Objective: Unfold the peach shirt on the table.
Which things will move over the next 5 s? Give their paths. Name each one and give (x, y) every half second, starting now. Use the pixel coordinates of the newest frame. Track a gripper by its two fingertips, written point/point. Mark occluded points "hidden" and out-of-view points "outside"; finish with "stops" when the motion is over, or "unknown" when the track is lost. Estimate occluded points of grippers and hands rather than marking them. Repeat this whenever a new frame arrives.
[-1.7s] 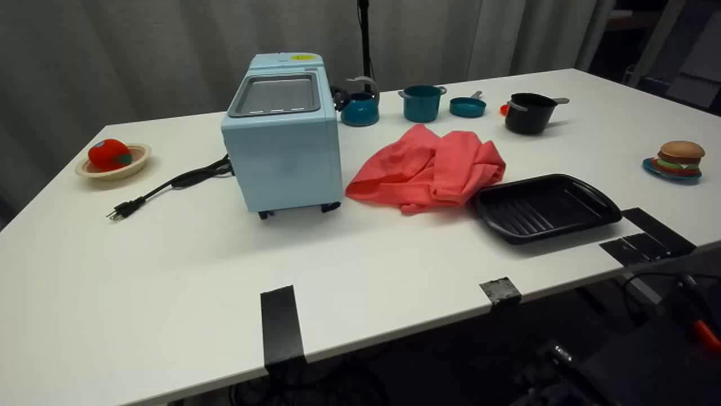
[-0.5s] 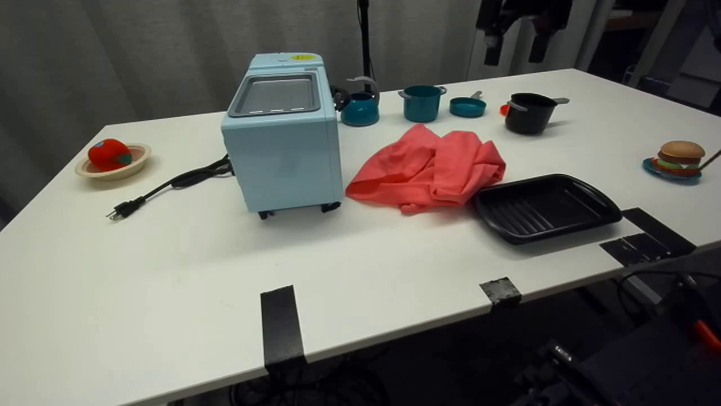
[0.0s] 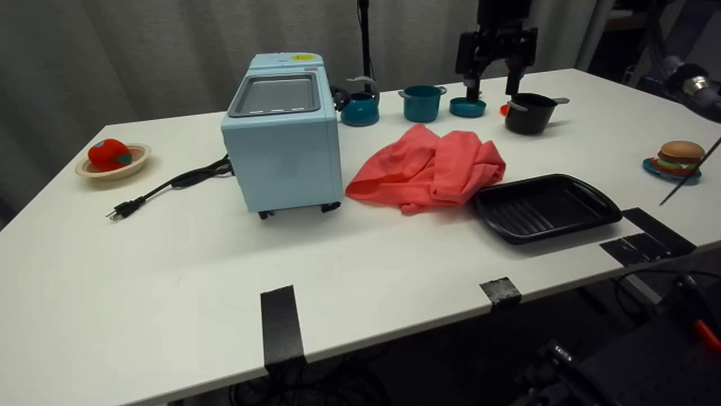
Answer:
peach shirt: (430, 170) (430, 170) (430, 171) (430, 171) (430, 171) (430, 171) (437, 164) (461, 149) (486, 157) (483, 159) (480, 161)
gripper: (511, 95)/(475, 102) (484, 134)/(452, 145) (467, 180)/(440, 196) (457, 195)/(443, 204) (451, 195)/(450, 195) (452, 184)/(452, 184) (477, 112)/(476, 112) (571, 79)/(571, 79) (633, 108)/(624, 112) (573, 95)/(540, 108) (499, 74)/(462, 82)

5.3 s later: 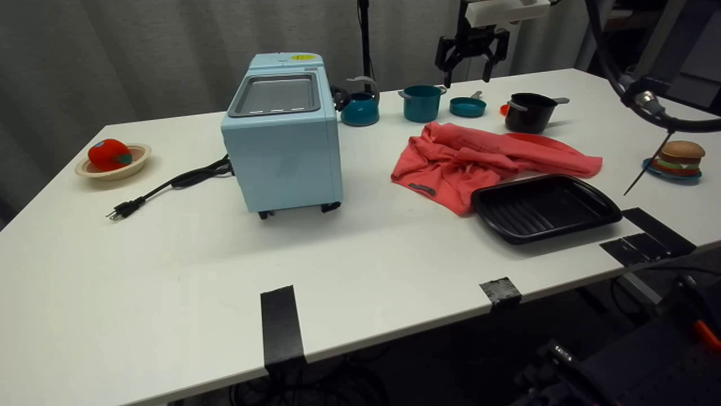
gripper: (485, 81)/(449, 87) (484, 94)/(450, 100) (476, 124)/(443, 129) (466, 137)/(447, 140) (456, 133)/(454, 133) (459, 103)/(458, 103) (483, 67)/(482, 67) (498, 64)/(476, 71) (471, 102)/(437, 112) (459, 134)/(428, 144) (449, 148)/(435, 152)

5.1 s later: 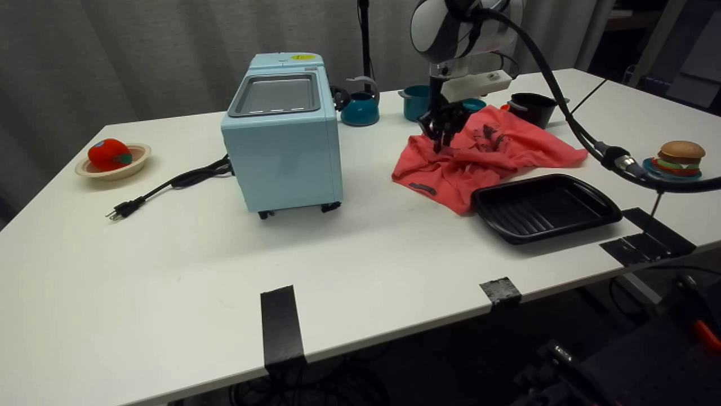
gripper: (446, 150)/(437, 153) (440, 141)/(439, 142) (458, 112)/(456, 112) (534, 130)/(518, 135) (558, 151)/(519, 166) (519, 112)/(482, 128) (493, 136)/(460, 151) (485, 167)/(455, 182) (465, 176)/(452, 183) (453, 169)/(453, 169) (423, 126)/(423, 126)

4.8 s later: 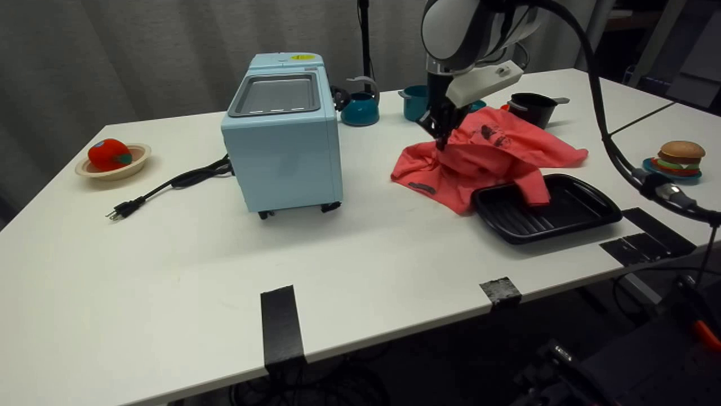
peach shirt: (484, 158) (477, 154) (472, 156) stops
gripper: (441, 148)/(441, 148) (402, 91)/(401, 91) (411, 54)/(399, 57) (424, 76)/(393, 84) (445, 113)/(413, 122) (446, 140)/(417, 150) (426, 140)/(398, 149) (412, 162)/(399, 167) (404, 165)/(402, 166) (406, 167)/(393, 171) (424, 135)/(393, 143)

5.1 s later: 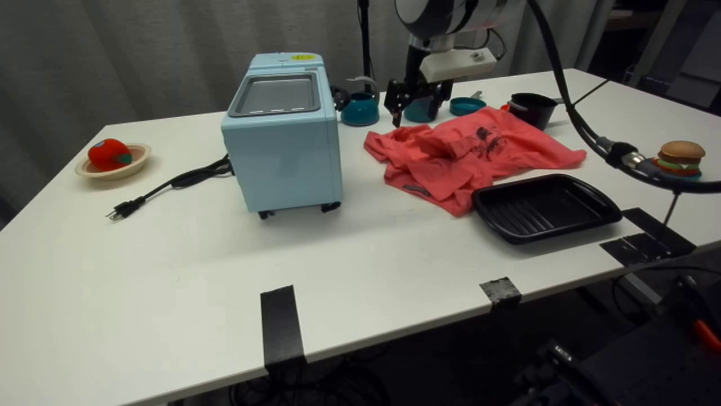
peach shirt: (469, 156) (469, 156) (469, 156) (469, 156) (469, 156) (469, 156) (469, 154) (482, 145) (514, 136) (496, 162) (496, 162)
gripper: (429, 118)/(397, 126) (452, 102)/(418, 110) (477, 127)/(444, 134) (479, 143)/(447, 149) (459, 150)/(442, 154) (448, 144)/(446, 145) (473, 118)/(471, 119) (565, 87)/(563, 88) (701, 30)/(696, 31) outside/(704, 23) outside

